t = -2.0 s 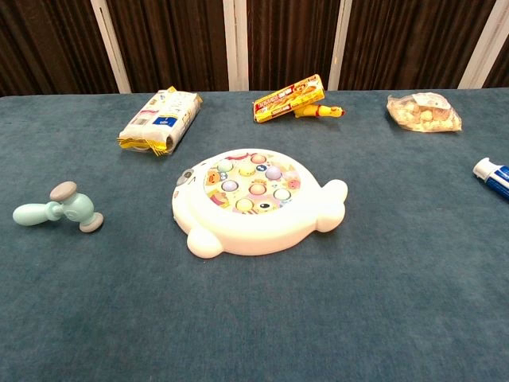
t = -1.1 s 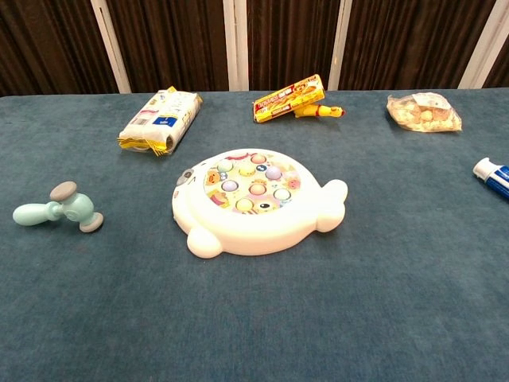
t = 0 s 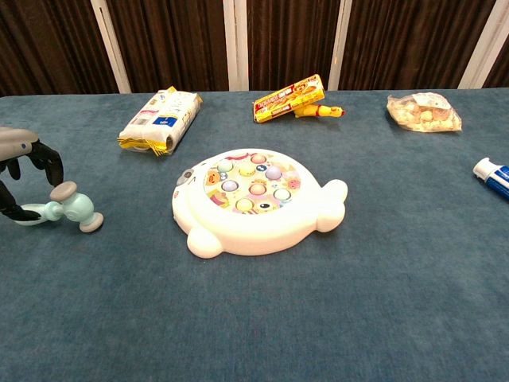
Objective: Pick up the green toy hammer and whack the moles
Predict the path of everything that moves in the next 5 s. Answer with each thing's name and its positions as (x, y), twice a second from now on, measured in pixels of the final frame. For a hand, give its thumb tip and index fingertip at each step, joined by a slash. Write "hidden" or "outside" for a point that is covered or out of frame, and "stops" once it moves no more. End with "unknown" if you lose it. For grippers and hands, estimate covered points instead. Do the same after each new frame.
green toy hammer: (61, 209) (61, 209) (62, 209) (63, 207) (65, 198) (78, 175) (120, 135) (173, 123) (198, 135) (198, 136) (199, 142)
five-fingered robot hand: (40, 216)/(58, 185) (60, 216)/(74, 189) (65, 217)/(78, 194) (67, 214)/(78, 194) (69, 205)/(78, 188) (86, 180)/(92, 163) (129, 140)/(133, 124) (184, 128)/(188, 112) (209, 140)/(215, 123) (210, 141)/(217, 124) (210, 148)/(218, 131)

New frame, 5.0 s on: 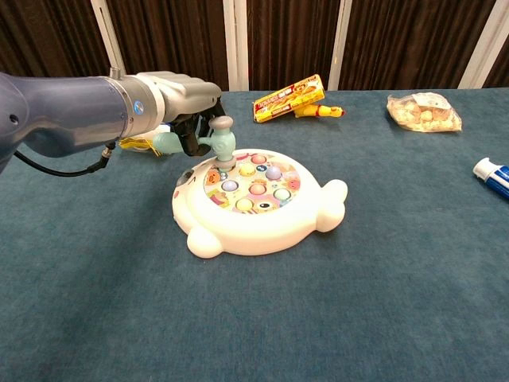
green toy hammer: (199, 142) (212, 129) (222, 131) (223, 146) (225, 139) (151, 127) (92, 158) (92, 194) (95, 201) stops
five-fingered robot hand: (210, 148)/(218, 131) (224, 134)/(231, 117) (234, 137)/(242, 119) (235, 150)/(243, 134) (238, 144)/(246, 127) (163, 130)/(168, 114) (104, 164)/(110, 146) (103, 200)/(110, 182) (105, 205)/(112, 188) (99, 211)/(110, 188) (84, 230)/(106, 186)

